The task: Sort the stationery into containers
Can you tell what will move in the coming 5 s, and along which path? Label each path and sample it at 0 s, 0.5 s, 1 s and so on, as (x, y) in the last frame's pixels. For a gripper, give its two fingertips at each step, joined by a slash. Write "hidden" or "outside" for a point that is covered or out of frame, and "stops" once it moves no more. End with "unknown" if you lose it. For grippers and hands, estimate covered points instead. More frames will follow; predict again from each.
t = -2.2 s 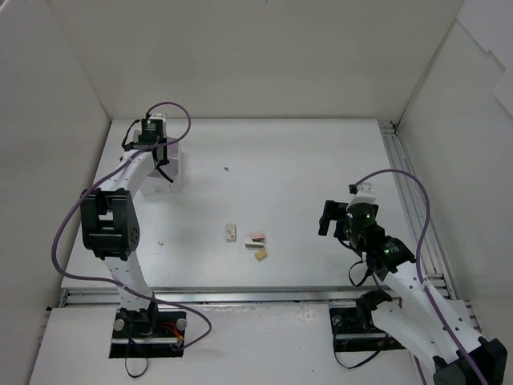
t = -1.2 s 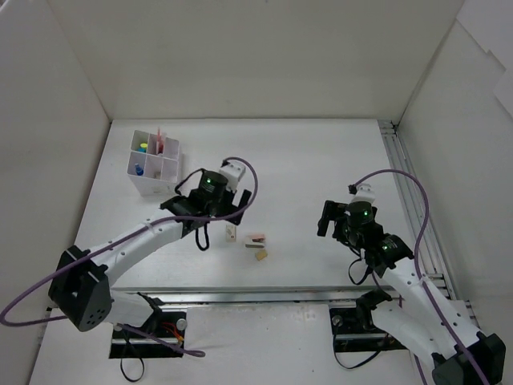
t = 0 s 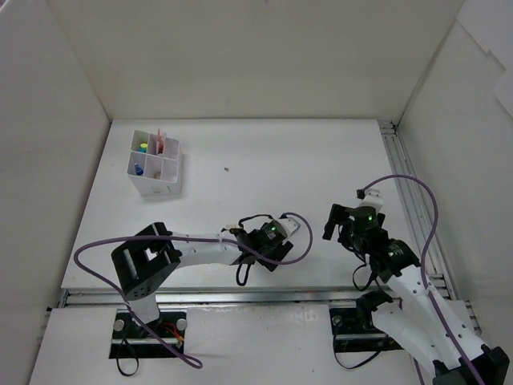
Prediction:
robot's left gripper: (265, 251)/(276, 261) (258, 252)/(271, 263) (260, 256)/(266, 261) (240, 207)/(249, 210) (151, 161)/(159, 159) (138, 168)/(160, 161) (164, 180)/(194, 175) (212, 223)/(240, 225) (228, 232)/(246, 233) (230, 232)/(236, 232) (192, 185)/(199, 184)

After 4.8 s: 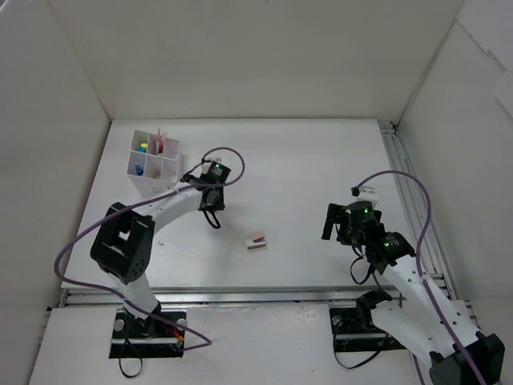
pink and white mini stapler: (256, 241) (256, 241) (256, 241) (256, 241) (256, 241) hidden hidden (227, 209) hidden (166, 175) hidden
robot's left gripper: (208, 207)/(215, 206) (159, 160)/(166, 158) (155, 167)/(171, 165) (187, 172)/(215, 181) (247, 218)/(263, 240) (252, 233)/(265, 252) (252, 237)/(257, 243) (204, 183)/(213, 186) (157, 158)/(166, 157) (162, 167)/(170, 165) (157, 169)/(182, 166)

